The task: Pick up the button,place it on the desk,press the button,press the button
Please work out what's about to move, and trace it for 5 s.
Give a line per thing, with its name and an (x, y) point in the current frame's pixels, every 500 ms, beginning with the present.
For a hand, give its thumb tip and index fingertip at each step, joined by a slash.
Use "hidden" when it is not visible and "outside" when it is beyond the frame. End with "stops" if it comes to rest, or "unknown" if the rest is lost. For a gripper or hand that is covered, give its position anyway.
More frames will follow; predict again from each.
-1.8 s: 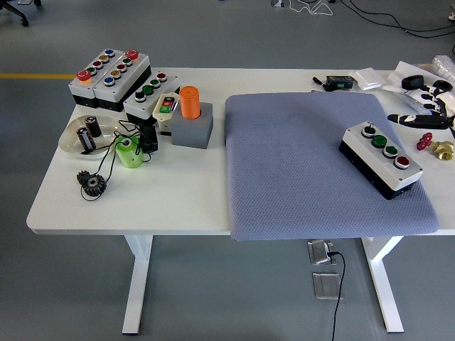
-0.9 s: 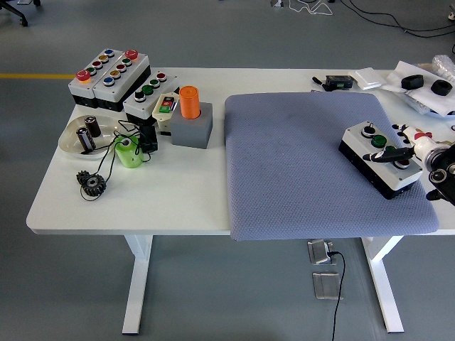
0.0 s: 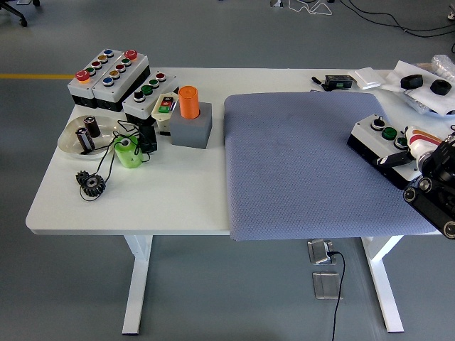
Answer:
white and black button box: (389, 152) (380, 126) (340, 141) (323, 167) (327, 175) (330, 175) stops
white and black robot hand: (375, 163)/(402, 131) (368, 141)/(395, 104) (335, 160)/(339, 116) (324, 187)/(315, 143) (328, 194)/(317, 151) (330, 193)/(318, 145) (335, 181)/(324, 131) (351, 148)/(351, 114) (354, 163)/(352, 152) (354, 166)/(353, 160) (354, 170)/(356, 164)

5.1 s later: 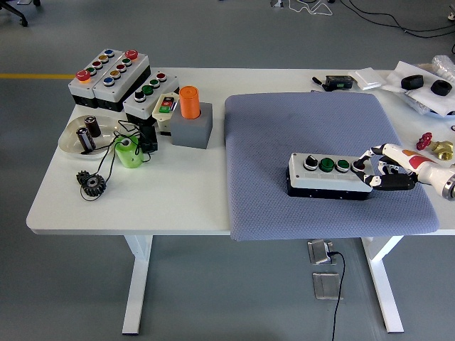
white and black robot hand: (354, 170)/(356, 164) (347, 167)/(346, 161) (341, 166)/(339, 162) (341, 164)/(338, 160) (386, 74)/(382, 65) outside outside outside outside outside outside

